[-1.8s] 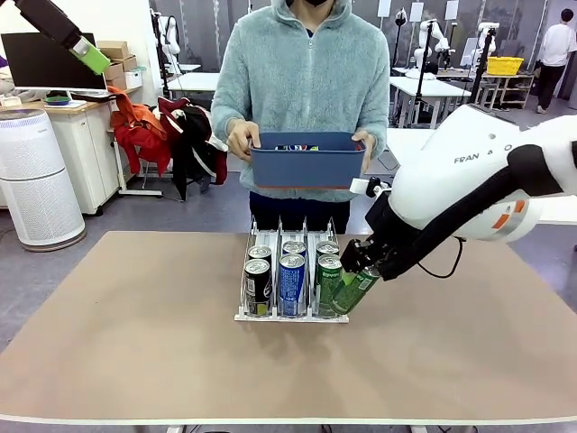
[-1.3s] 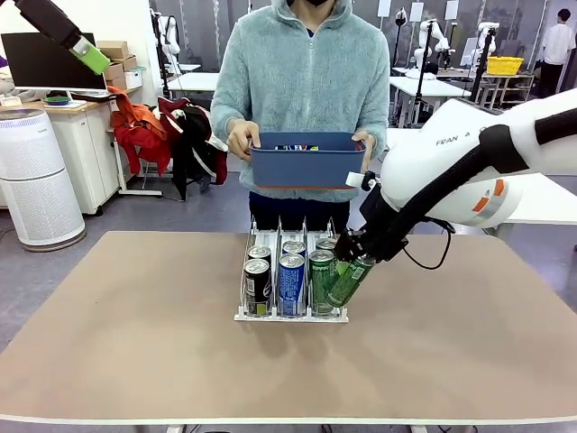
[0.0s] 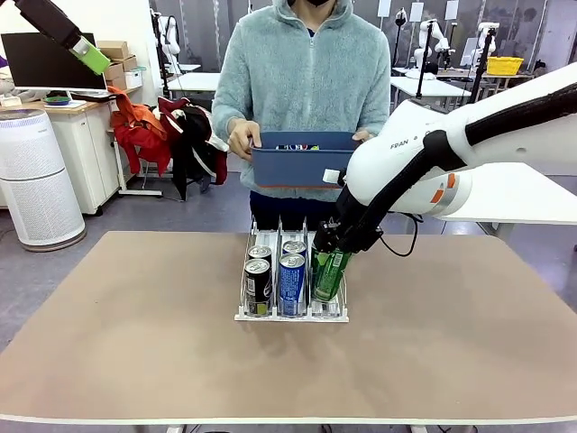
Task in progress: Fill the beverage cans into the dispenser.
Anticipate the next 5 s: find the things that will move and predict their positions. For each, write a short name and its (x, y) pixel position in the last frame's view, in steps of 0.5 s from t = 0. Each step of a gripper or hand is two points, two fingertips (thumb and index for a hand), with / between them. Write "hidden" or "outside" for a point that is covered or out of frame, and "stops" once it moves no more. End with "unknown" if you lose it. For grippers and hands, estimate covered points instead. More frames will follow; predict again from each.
green soda can: (333, 273) (332, 279) (330, 286) stops
hand on the left: (259, 145)/(251, 152) (260, 147)/(251, 154) (259, 147)/(251, 154) (259, 146)/(251, 153) (259, 146)/(251, 154) (259, 148)/(250, 155) (259, 149)/(250, 156) (258, 147)/(249, 155) (257, 146)/(248, 154) (265, 140)/(265, 143) (272, 133)/(281, 132)
robot's right gripper: (343, 259)/(322, 259) (343, 265)/(322, 266) (341, 272)/(320, 275) (341, 273)/(321, 275) (348, 268)/(316, 272) (350, 262)/(316, 266) (350, 263)/(316, 267) (347, 255)/(314, 259) (361, 197)/(332, 201) (394, 138)/(371, 141) (408, 112)/(388, 110)

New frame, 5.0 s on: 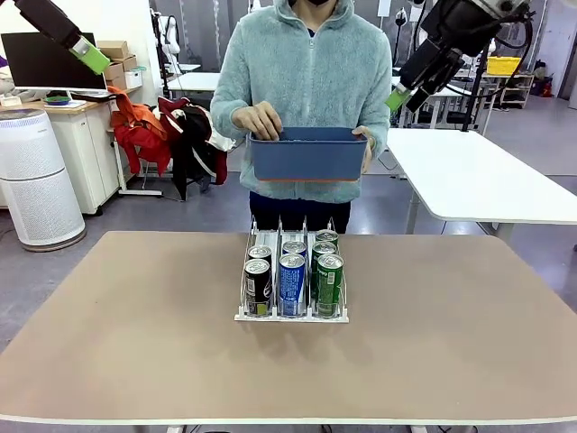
black soda can: hidden hidden hidden hidden (297, 124) (299, 112) (292, 92) (229, 96) (168, 106) (170, 115) (168, 115)
hand on the left: (272, 133)/(281, 132) (276, 135)/(286, 135) (280, 136)/(290, 138) (284, 129)/(293, 135) (287, 122)/(295, 132) (286, 110)/(298, 119) (278, 93)/(291, 101) (231, 94)/(226, 115) (186, 99)/(162, 131) (186, 107)/(158, 131) (184, 106)/(157, 130)
hand on the right: (353, 133)/(366, 161) (353, 131)/(364, 160) (352, 129)/(362, 159) (354, 130)/(365, 159) (356, 131)/(367, 160) (356, 129)/(368, 159) (358, 130)/(369, 160) (358, 126)/(371, 155) (358, 124)/(372, 152) (353, 130)/(368, 157) (353, 127)/(366, 154)
robot's right gripper: (408, 112)/(388, 110) (405, 109)/(386, 108) (427, 50)/(416, 48) (446, 6)/outside outside (474, 10)/(461, 1) stops

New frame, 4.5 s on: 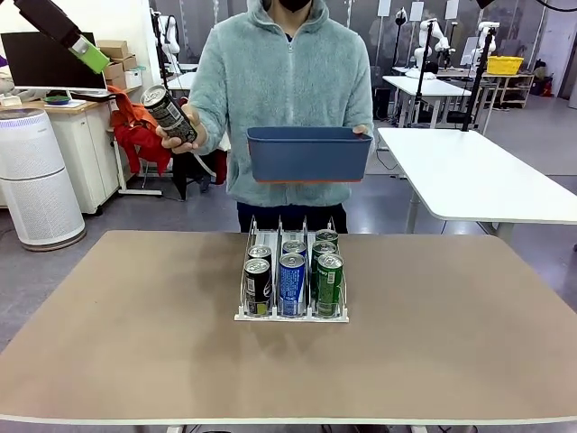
robot's left gripper: (104, 69)/(96, 60) (104, 69)/(96, 59) (104, 69)/(96, 59) (104, 69)/(96, 59) (112, 71)/(96, 55) (144, 84)/(120, 67) (159, 90)/(134, 75) (160, 90)/(134, 75) (174, 110)/(149, 95) (179, 120)/(154, 105) (176, 118)/(150, 103)

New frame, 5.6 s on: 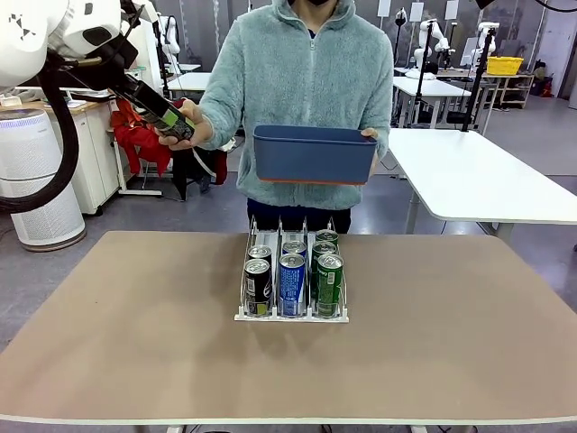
black soda can: (164, 115) (166, 115) (168, 115) (170, 115) (170, 115) (170, 116) (170, 117) (170, 118) (170, 119) (170, 122) (172, 132)
hand on the left: (181, 106)/(156, 131) (183, 106)/(159, 133) (184, 106)/(162, 134) (186, 106)/(165, 136) (186, 106)/(165, 136) (186, 107)/(165, 137) (187, 99)/(151, 137) (191, 118)/(163, 158) (235, 132)/(222, 165) (264, 128)/(254, 161) (266, 126)/(256, 160)
robot's left gripper: (174, 122)/(148, 106) (169, 119)/(162, 115) (167, 118)/(164, 116) (175, 120)/(159, 110) (175, 121)/(159, 111) (175, 121)/(159, 111) (175, 121)/(159, 111) (175, 121)/(159, 112) (175, 121)/(159, 112) (175, 122)/(159, 112) (175, 131)/(159, 123)

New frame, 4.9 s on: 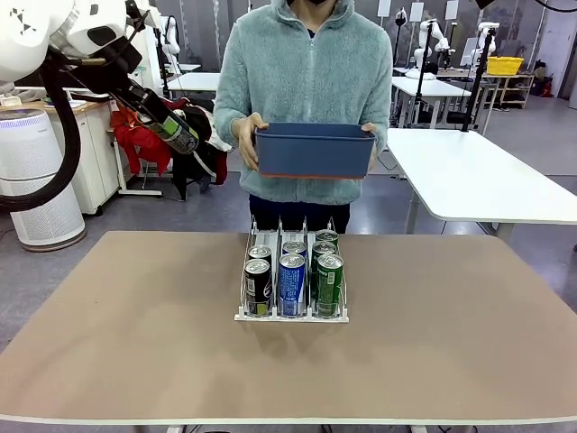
black soda can: (169, 126) (186, 153) (197, 172) (199, 178) (223, 203) (245, 239) (251, 259) (255, 267) (257, 289) (252, 293) (249, 291)
robot's left gripper: (173, 128)/(158, 119) (189, 145)/(170, 138) (208, 175)/(186, 169) (210, 177)/(187, 171) (230, 196)/(206, 190) (258, 241)/(232, 233) (265, 262)/(240, 252) (267, 270)/(243, 260) (268, 299)/(244, 288) (265, 300)/(241, 289) (261, 295)/(237, 285)

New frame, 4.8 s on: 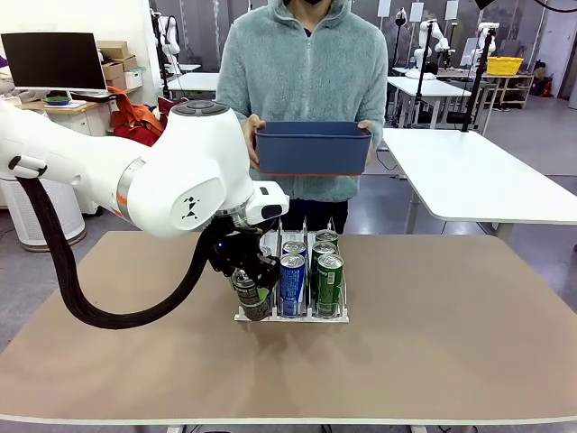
black soda can: (251, 292) (247, 288) (248, 283) (252, 277) (255, 274) (258, 284) stops
black soda can: (258, 288) (260, 285) (261, 280) (261, 273) (261, 268) (261, 271) stops
black soda can: (261, 272) (261, 270) hidden hidden hidden hidden hidden (261, 261) stops
hand on the left: (263, 124)/(257, 160) (265, 125)/(258, 160) (265, 126)/(259, 161) (266, 126)/(259, 161) (266, 126)/(259, 161) (264, 125)/(257, 160) (263, 125)/(256, 158) (263, 128)/(254, 158) (264, 131)/(254, 159) (265, 132)/(254, 159) (267, 116)/(272, 123)
robot's left gripper: (263, 298)/(240, 288) (258, 291)/(235, 283) (260, 283)/(238, 275) (263, 271)/(242, 265) (266, 274)/(245, 268) (269, 283)/(249, 277) (273, 284)/(247, 276) (276, 277)/(244, 267) (274, 270)/(240, 259) stops

